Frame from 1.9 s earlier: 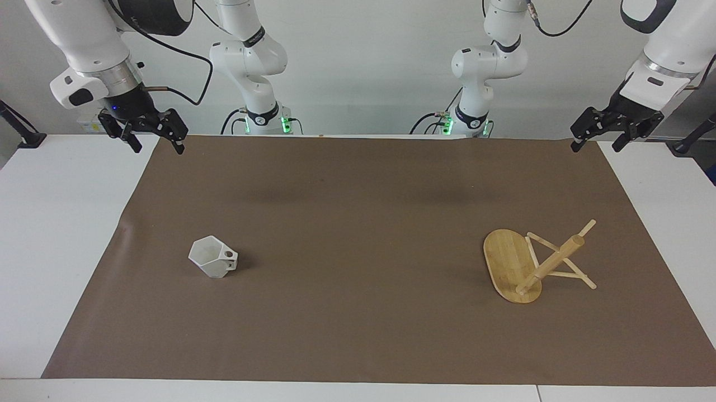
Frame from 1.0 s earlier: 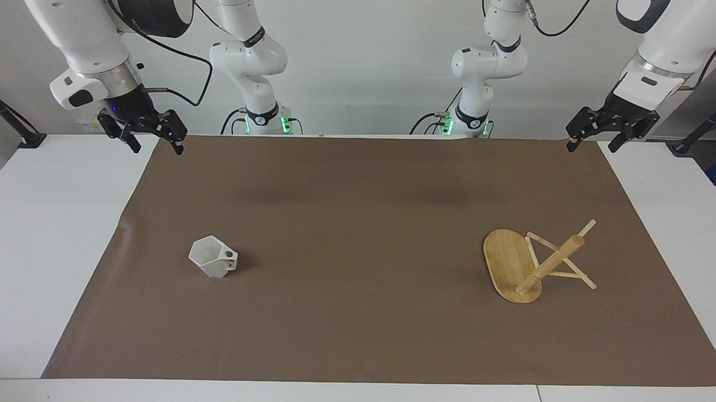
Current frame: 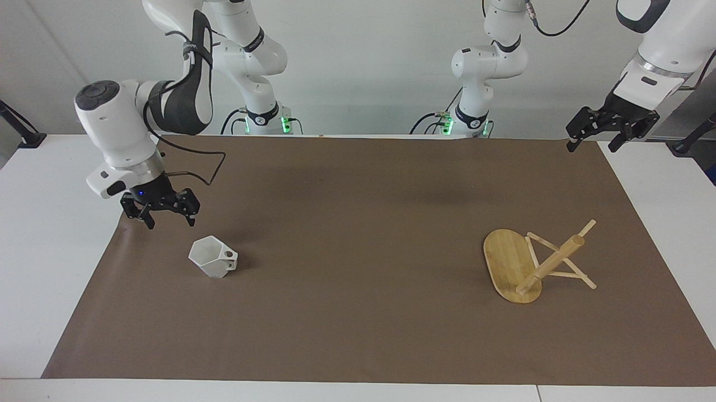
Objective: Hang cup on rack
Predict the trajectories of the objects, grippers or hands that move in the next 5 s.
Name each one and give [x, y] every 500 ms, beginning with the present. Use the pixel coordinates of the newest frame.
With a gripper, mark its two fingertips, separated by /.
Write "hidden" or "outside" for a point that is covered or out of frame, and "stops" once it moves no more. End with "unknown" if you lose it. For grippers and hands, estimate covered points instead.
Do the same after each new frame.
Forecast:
white hexagonal cup: [213, 257] [213, 257] [213, 257] [213, 256] [213, 256] [220, 250] [232, 225] [257, 200] [314, 173] [376, 166] [403, 175]
robot's left gripper: [572, 148]/[611, 148] [572, 148]/[611, 148] [572, 148]/[611, 148] [572, 148]/[611, 148] [571, 148]/[610, 149] [571, 148]/[610, 149] [570, 148]/[609, 149] [561, 146]/[599, 148] [541, 141]/[578, 155] [514, 140]/[546, 166] [482, 140]/[507, 171]
robot's right gripper: [158, 239]/[195, 237] [166, 245]/[200, 245] [173, 252]/[203, 253] [184, 255]/[198, 255] [192, 255]/[193, 255] [202, 250]/[203, 250] [212, 224]/[214, 224] [258, 182]/[259, 181] [315, 167]/[316, 167] [352, 172]/[353, 171] [379, 186]/[380, 185]

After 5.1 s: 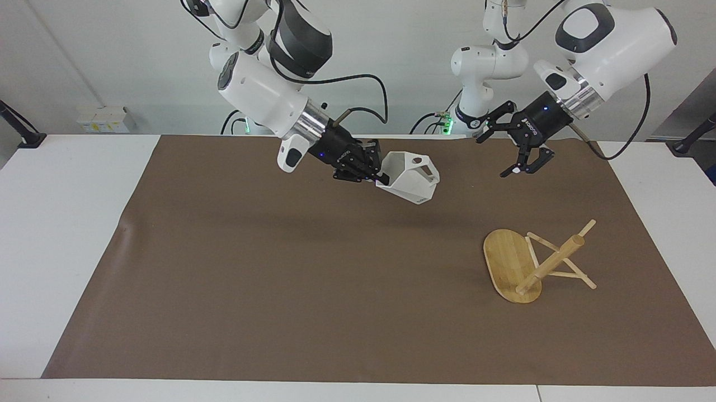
white hexagonal cup: [408, 176] [425, 165] [440, 167] [442, 164] [442, 164] [442, 164] [443, 163] [445, 165] [453, 173] [467, 199] [470, 213]
robot's left gripper: [480, 143]/[502, 174] [469, 158]/[484, 188] [443, 163]/[454, 194] [439, 163]/[451, 194] [439, 162]/[451, 193] [439, 167]/[448, 190] [439, 167]/[448, 190] [440, 168]/[450, 190] [450, 175]/[461, 197] [462, 199]/[480, 220] [463, 212]/[485, 230]
robot's right gripper: [386, 183]/[387, 182] [402, 173]/[403, 172] [416, 174]/[418, 173] [419, 172]/[420, 171] [419, 172]/[420, 171] [420, 171]/[421, 171] [420, 171]/[421, 170] [407, 174]/[430, 161] [395, 177]/[426, 158] [340, 202]/[374, 185] [252, 222]/[290, 212]

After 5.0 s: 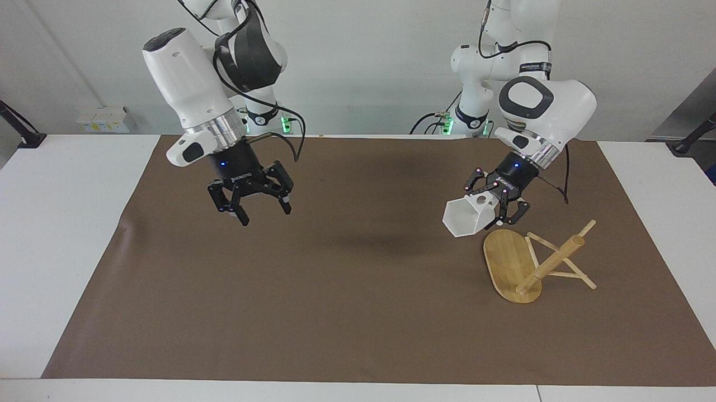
white hexagonal cup: [470, 214] [474, 217] [489, 226] [500, 233] [504, 238] [511, 241] [515, 244] [524, 248] [530, 251] stops
robot's left gripper: [464, 212]/[485, 230] [470, 216]/[494, 232] [477, 220]/[502, 235] [480, 226]/[505, 238] [483, 231]/[507, 243] [489, 234]/[514, 245] [493, 239]/[518, 249] [501, 242]/[526, 251] stops
robot's right gripper: [246, 223]/[285, 213] [161, 227]/[202, 220] [120, 207]/[165, 206] [131, 184]/[173, 184] [146, 160]/[184, 161] [146, 158]/[184, 158] [145, 157]/[183, 159] [144, 157]/[182, 159] [134, 158]/[173, 162] stops

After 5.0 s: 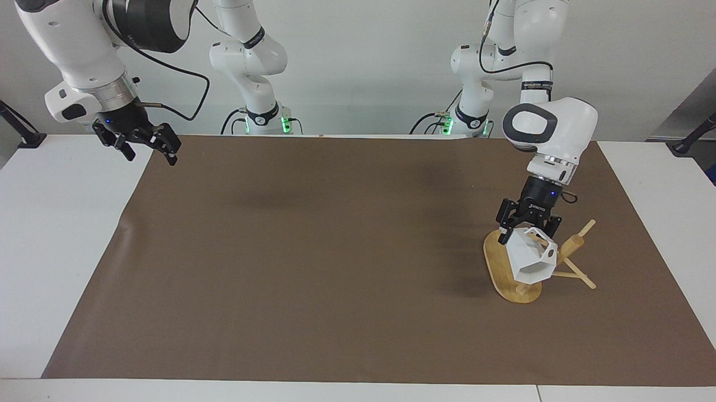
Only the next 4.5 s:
robot's left gripper: [503, 244]/[529, 252] [507, 242]/[539, 251] [513, 238]/[545, 251] [518, 229]/[545, 244] [531, 214]/[559, 228] [550, 193]/[585, 200] [552, 177]/[591, 181] [549, 161]/[589, 164] [548, 152]/[587, 154] [550, 147]/[589, 148]

